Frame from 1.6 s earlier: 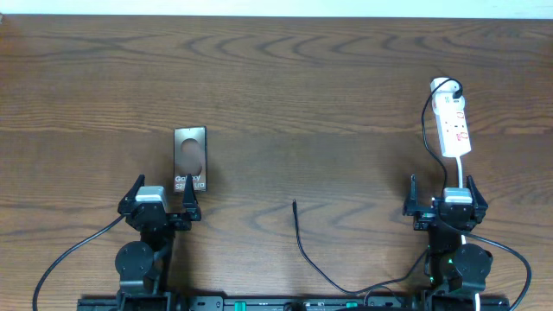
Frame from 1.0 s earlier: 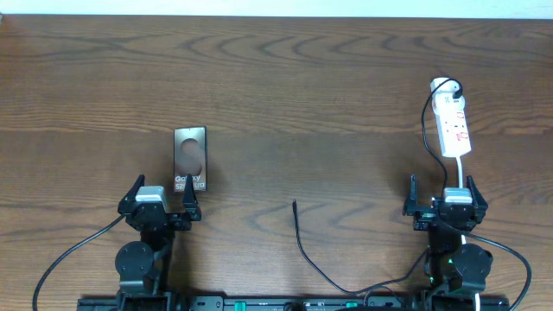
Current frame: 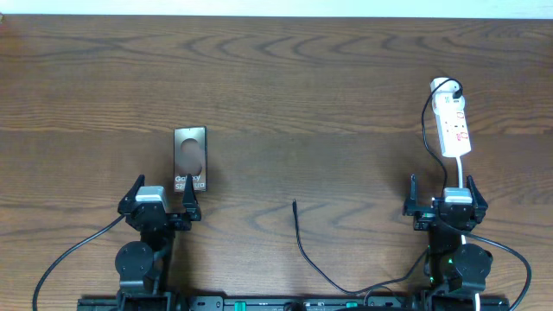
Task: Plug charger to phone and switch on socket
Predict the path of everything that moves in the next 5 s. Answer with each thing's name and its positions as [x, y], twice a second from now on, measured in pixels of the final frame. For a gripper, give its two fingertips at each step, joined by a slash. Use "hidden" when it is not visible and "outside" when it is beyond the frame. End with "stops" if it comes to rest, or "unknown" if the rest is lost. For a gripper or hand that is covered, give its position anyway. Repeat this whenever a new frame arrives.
robot's left gripper: [146, 176]/[190, 177] [146, 176]/[190, 177] [146, 176]/[190, 177] [146, 176]/[190, 177] [145, 177]/[190, 177] [139, 146]/[186, 147] [150, 128]/[193, 127] [175, 152]/[195, 152] [166, 149]/[206, 148] [167, 154]/[207, 152] [171, 162]/[209, 161]

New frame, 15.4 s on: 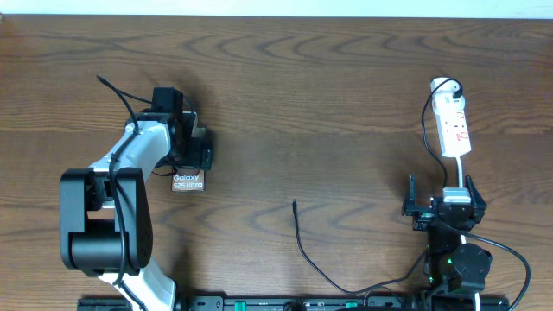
Galaxy S25 Ultra phone: [189, 159] [189, 159] [188, 159] [187, 159] [187, 159] [187, 159] [187, 160] [189, 158] [194, 153] [230, 136] [248, 102]
robot's left gripper: [170, 160]/[207, 162] [170, 160]/[207, 162] [171, 160]/[206, 162] [172, 160]/[204, 162] [174, 160]/[203, 162] [174, 160]/[203, 162] [174, 160]/[203, 162] [173, 161]/[202, 163] [179, 155]/[209, 156] [220, 141]/[242, 136] [244, 112]/[254, 94]

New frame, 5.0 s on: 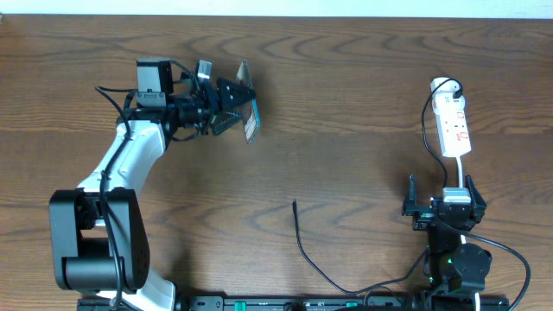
Galaxy S25 Ultra phone: [248, 102] [252, 88] [254, 86] [254, 87] [254, 87] [254, 87] [254, 87] [253, 84] [250, 87] [243, 90] [229, 85]
robot's left gripper: [244, 112]/[254, 94] [254, 99]/[253, 69] [256, 102]/[252, 67] [256, 102]/[252, 67] [256, 102]/[252, 67] [256, 102]/[252, 67] [255, 102]/[253, 68] [253, 97]/[254, 72] [248, 96]/[254, 78] [240, 102]/[249, 82] [225, 96]/[233, 72]

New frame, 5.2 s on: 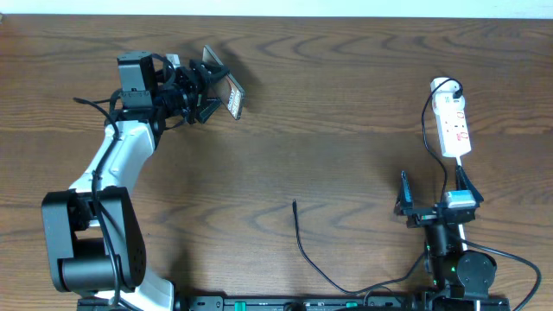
Galaxy S25 Ultra phone: [223, 82] [229, 81] [235, 81] [241, 80] [261, 84] [278, 87] [296, 90] [299, 91] stops
robot's left gripper: [221, 95]/[227, 70] [217, 95]/[222, 67] [214, 88]/[216, 59] [241, 94]/[246, 65] [257, 97]/[263, 69] [275, 102]/[283, 74] [292, 108]/[302, 81] [295, 109]/[305, 82] [301, 111]/[311, 84] stops
robot's right gripper: [403, 173]/[453, 168] [388, 147]/[430, 134] [321, 116]/[339, 96] [282, 134]/[295, 112] [285, 113]/[306, 100] [280, 113]/[304, 102] [284, 111]/[308, 101] [289, 109]/[305, 103] [293, 108]/[303, 104] [302, 104]/[303, 104] [302, 105]/[303, 105]

